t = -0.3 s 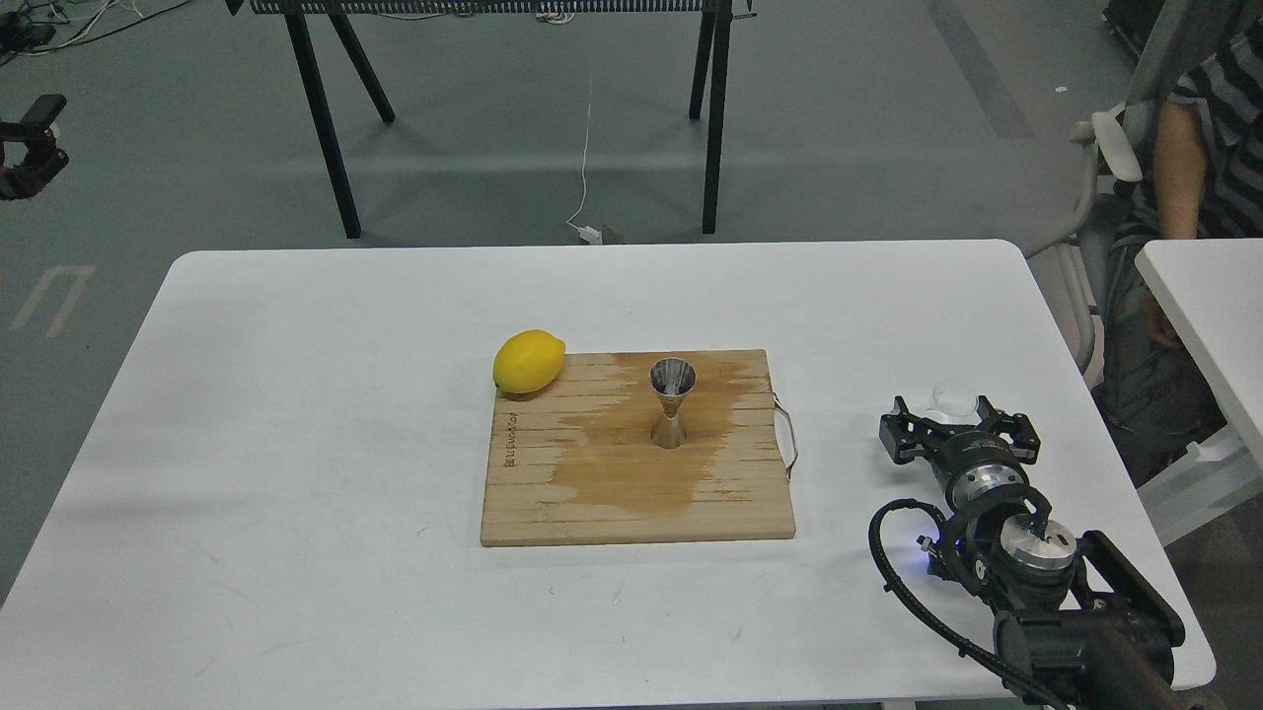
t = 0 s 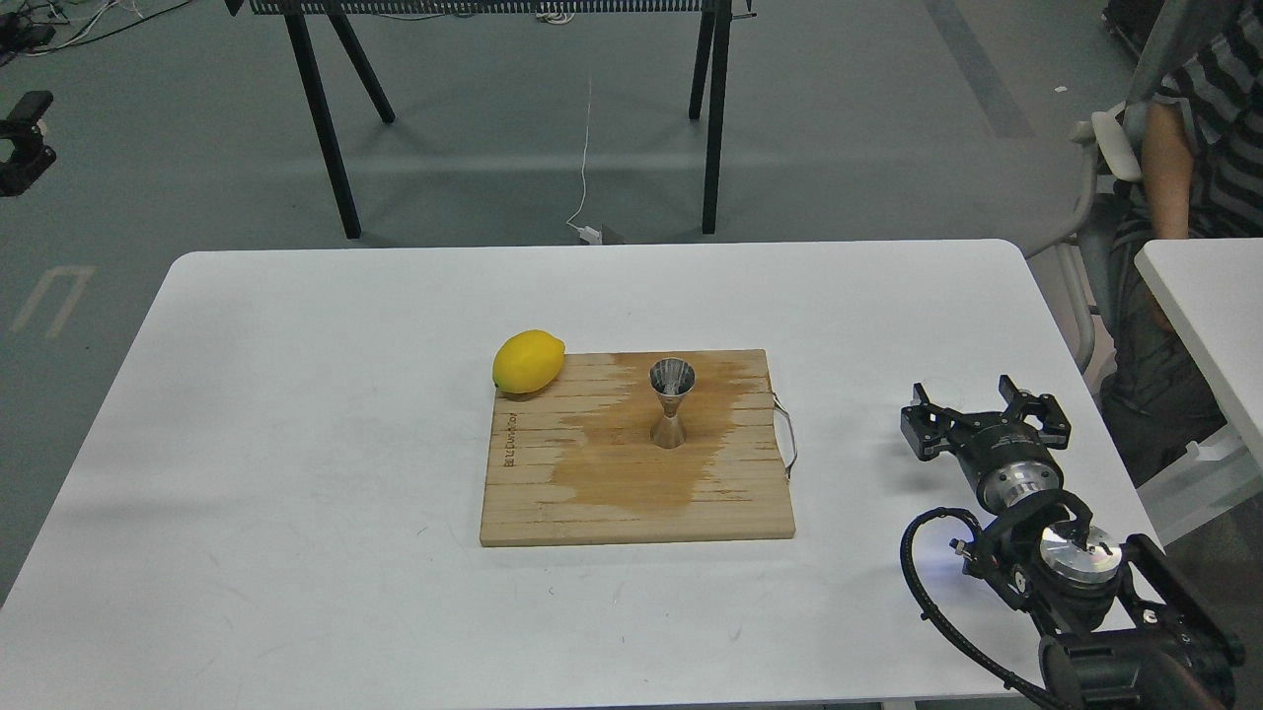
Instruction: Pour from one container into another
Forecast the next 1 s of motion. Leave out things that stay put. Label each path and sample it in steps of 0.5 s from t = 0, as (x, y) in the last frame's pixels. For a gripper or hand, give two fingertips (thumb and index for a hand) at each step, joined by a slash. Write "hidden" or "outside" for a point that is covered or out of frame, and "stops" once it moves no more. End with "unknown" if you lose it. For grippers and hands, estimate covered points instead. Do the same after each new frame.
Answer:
person's hand: outside (1143, 235)/(1117, 252) (1103, 196)/(1080, 209)
robot's left gripper: outside/(35, 91) outside/(33, 91) (42, 38)/(123, 124)
robot's right gripper: (1011, 378)/(931, 385) (1000, 247)/(913, 264) (999, 121)/(908, 161)

